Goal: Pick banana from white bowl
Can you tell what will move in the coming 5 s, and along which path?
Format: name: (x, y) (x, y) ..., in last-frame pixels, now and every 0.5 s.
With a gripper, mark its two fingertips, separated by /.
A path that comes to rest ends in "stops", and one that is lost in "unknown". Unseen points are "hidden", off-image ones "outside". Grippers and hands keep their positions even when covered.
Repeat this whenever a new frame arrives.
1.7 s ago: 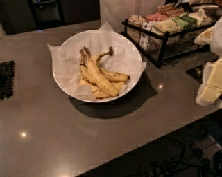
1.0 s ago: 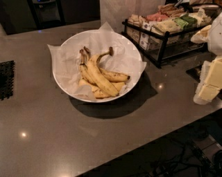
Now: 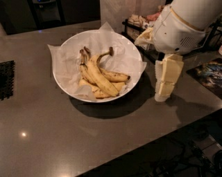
robot gripper: (160, 99)/(135, 44) (151, 98)/(126, 43) (142, 95)/(126, 37) (131, 88)/(126, 26) (119, 74)/(118, 10) (111, 73)/(108, 14) (106, 82)/(103, 29) (103, 92)/(101, 45) (103, 96)/(101, 53) (101, 97)/(102, 54) (99, 97)/(103, 57)

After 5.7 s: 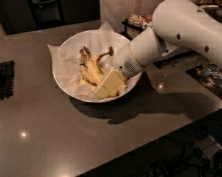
yellow banana with long stem: (100, 75) (100, 75) (100, 75) (100, 75) (100, 75) (99, 74) (99, 73) (100, 71) (102, 67) (108, 64) (114, 60)
robot gripper: (97, 96)/(106, 63) (97, 92)/(105, 65) (98, 88)/(104, 67) (99, 90)/(105, 68) (98, 92)/(105, 69) (98, 89)/(105, 70) (99, 87)/(105, 70) (100, 85)/(106, 69) (104, 77)/(108, 65) (109, 71)/(114, 60) (115, 67)/(121, 54)

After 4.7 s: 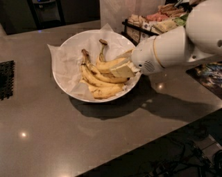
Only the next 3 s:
yellow banana with long stem: (110, 63) (116, 58) (123, 52) (123, 44) (126, 37) (128, 35) (127, 40)
robot gripper: (111, 69)/(116, 58) (117, 64)/(123, 53) (123, 57)/(130, 48) (123, 50)/(130, 40) (127, 45)/(135, 34) (131, 46)/(140, 31) (133, 54)/(142, 35)

